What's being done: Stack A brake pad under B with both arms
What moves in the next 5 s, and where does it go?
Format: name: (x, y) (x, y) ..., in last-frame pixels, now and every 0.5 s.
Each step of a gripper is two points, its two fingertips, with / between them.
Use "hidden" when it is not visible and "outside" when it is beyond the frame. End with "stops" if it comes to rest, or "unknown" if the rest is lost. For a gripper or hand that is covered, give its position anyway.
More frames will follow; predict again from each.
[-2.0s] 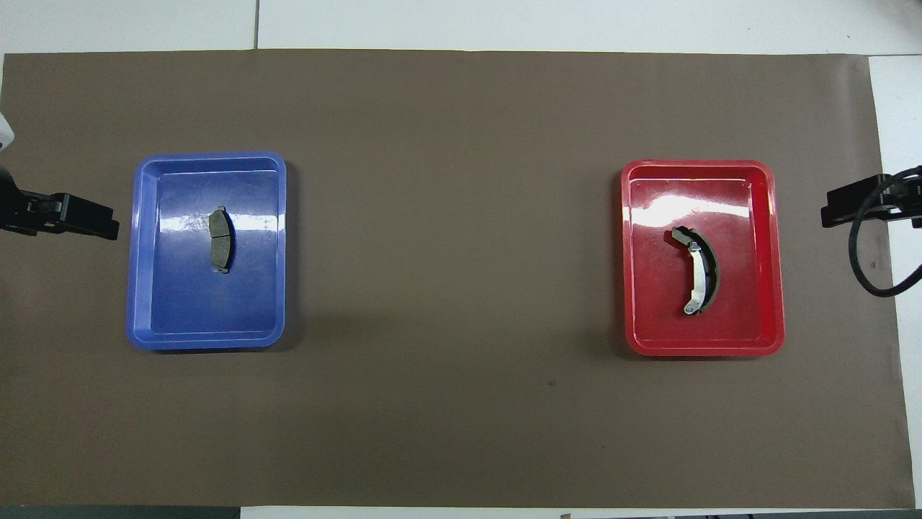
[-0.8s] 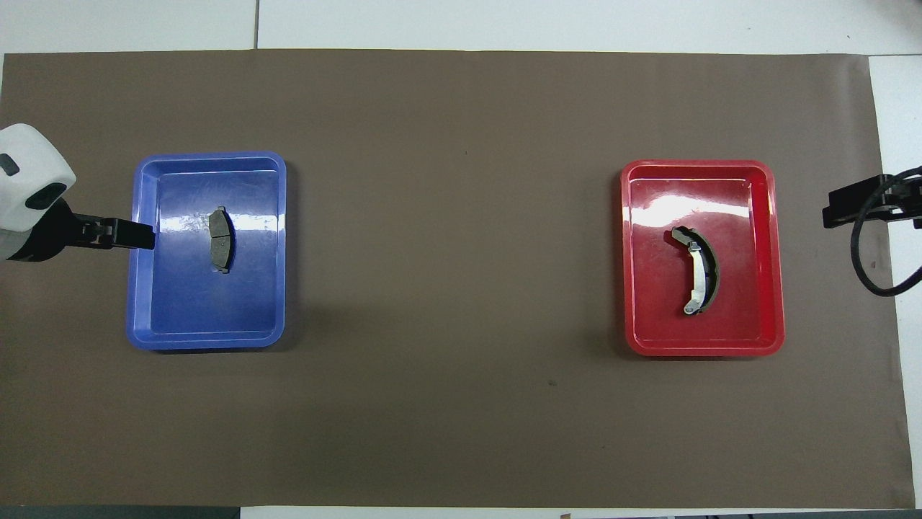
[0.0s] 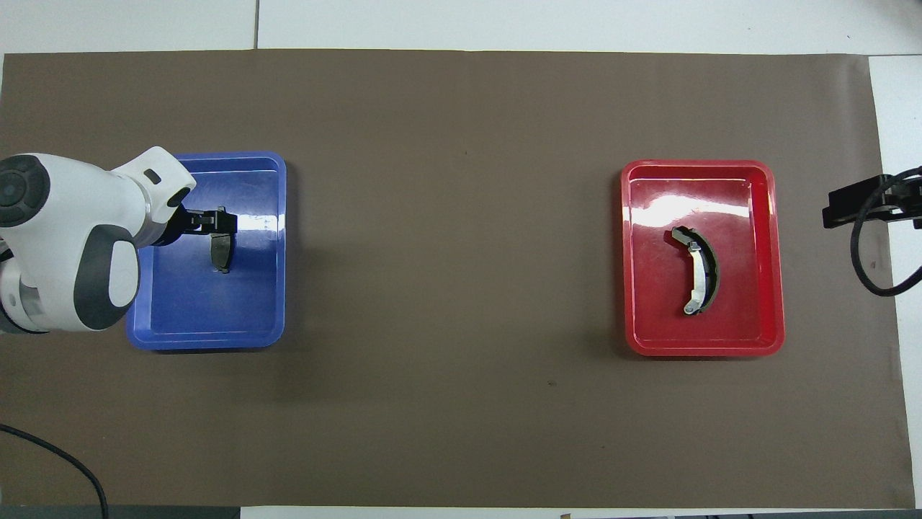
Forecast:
small dark flat brake pad: (220, 241) (220, 241) (220, 241) (220, 235) (256, 229) (340, 246) (405, 268) (414, 268) stops
robot's left gripper: (227, 224)/(174, 225) (241, 237)/(192, 238) (244, 243)/(198, 247) (232, 247)/(212, 249) (250, 225)/(227, 224) (361, 253)/(340, 248) (417, 275)/(397, 273) (424, 276)/(404, 273) (405, 266)/(353, 261) (279, 235)/(222, 230) (175, 244)/(111, 240)
robot's right gripper: (918, 218)/(831, 217) (917, 218)/(831, 218) (917, 218)/(831, 218) (917, 218)/(831, 218) (917, 218)/(831, 218) (919, 211)/(833, 210) (859, 210)/(785, 210) (767, 228)/(711, 232) (739, 252)/(687, 258) (727, 257)/(679, 264) (719, 262)/(683, 267)

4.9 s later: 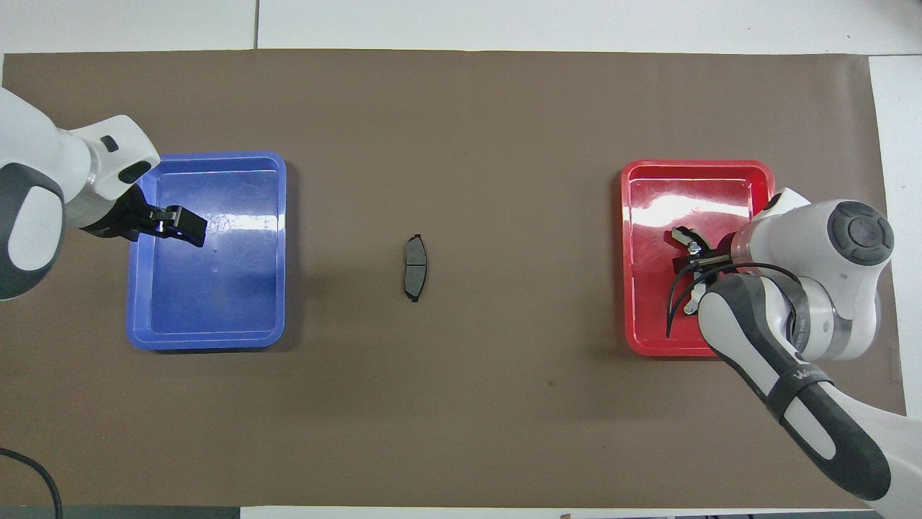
curved brake shoe with silver rib: (697, 270) (694, 271) (697, 257) (603, 248) (524, 244) hidden hidden hidden hidden hidden hidden
robot's left gripper: (199, 236)/(139, 232) (135, 247)/(63, 244) (125, 249)/(51, 245) (118, 244)/(45, 241) (115, 231)/(41, 229) stops
robot's right gripper: (725, 259)/(681, 265) (710, 266)/(688, 270) (712, 253)/(688, 256) (625, 234)/(600, 237) (513, 245)/(488, 245) (461, 256)/(437, 256) (447, 262)/(424, 263) stops

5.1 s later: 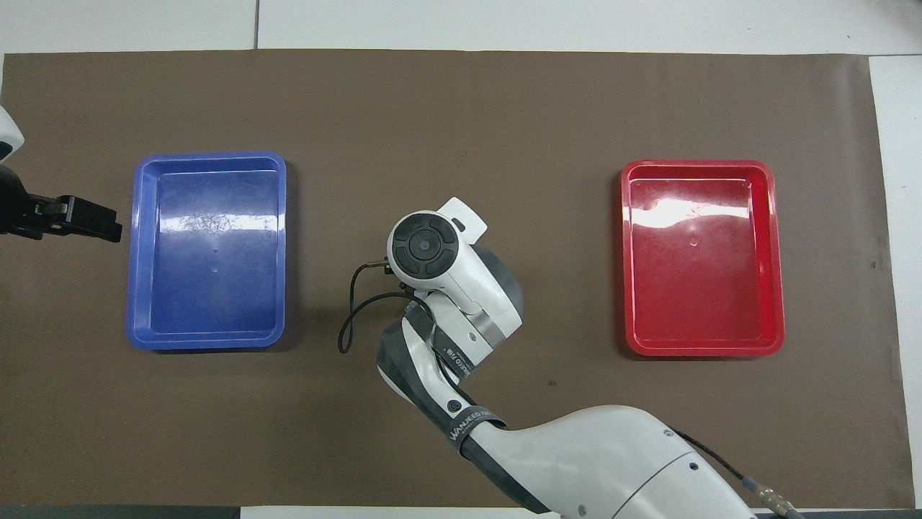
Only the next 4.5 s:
robot's right gripper: (443, 266)/(420, 267) (455, 264)/(405, 266) (559, 195)/(500, 187) (756, 159)/(685, 151) (882, 223)/(798, 216) (906, 242)/(820, 234) (910, 231)/(823, 229) stops

